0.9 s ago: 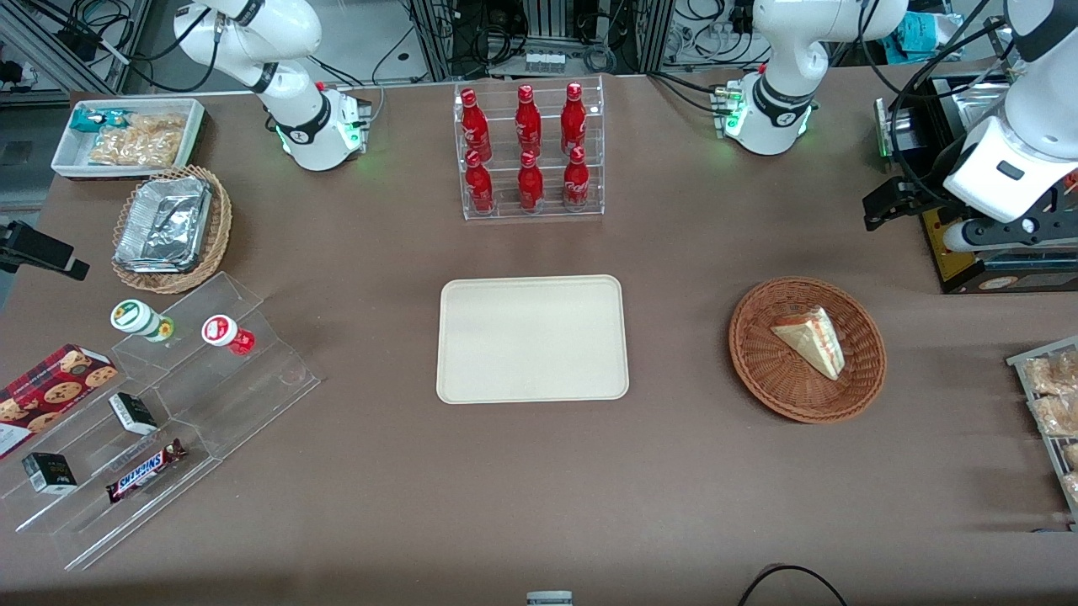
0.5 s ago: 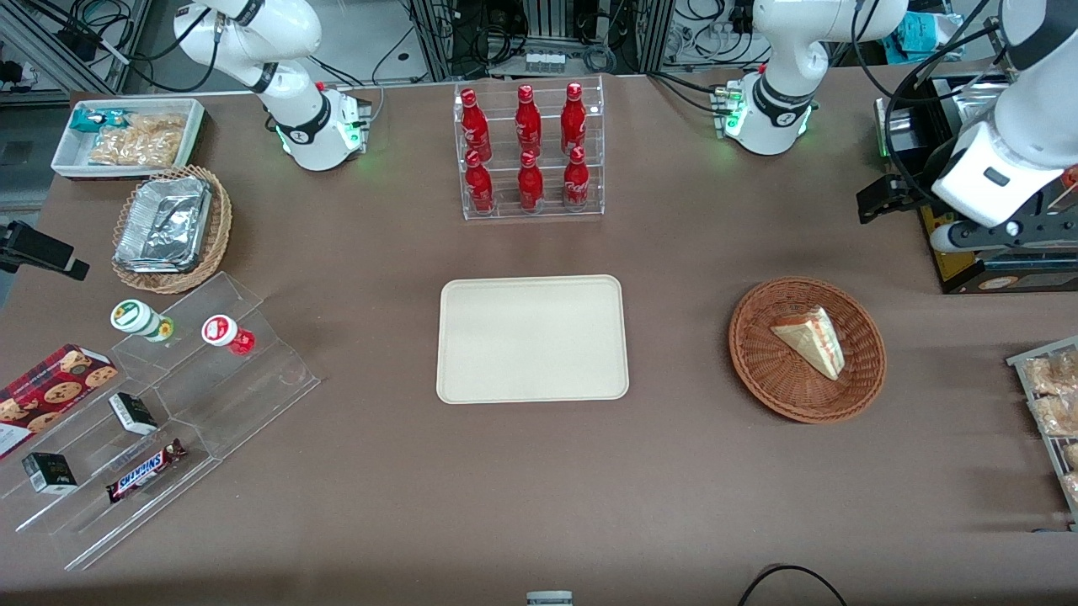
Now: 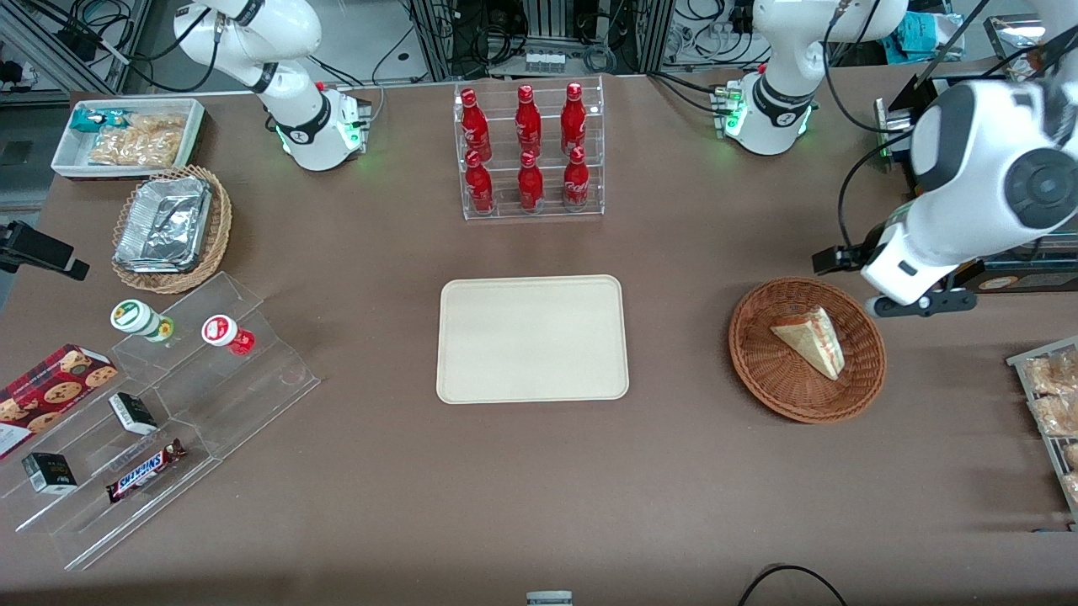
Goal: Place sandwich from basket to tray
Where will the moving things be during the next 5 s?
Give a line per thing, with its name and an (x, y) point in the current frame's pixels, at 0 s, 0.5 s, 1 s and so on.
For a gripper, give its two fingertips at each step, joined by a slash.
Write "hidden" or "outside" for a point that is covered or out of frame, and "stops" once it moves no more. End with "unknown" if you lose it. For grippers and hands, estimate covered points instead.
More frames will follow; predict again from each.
triangular sandwich: (812, 340) (812, 340) (812, 340) (812, 340) (805, 342) (744, 332) (628, 353) (562, 347) (546, 345) stops
gripper: (822, 269)/(878, 263) (815, 303)/(862, 291) (818, 334)/(846, 301) (804, 346)/(824, 311) (805, 337)/(811, 323) (743, 313)/(750, 310) (630, 328)/(637, 327) (558, 322)/(565, 320) (542, 329)/(551, 327) (526, 325)/(564, 314) (584, 319)/(632, 299)

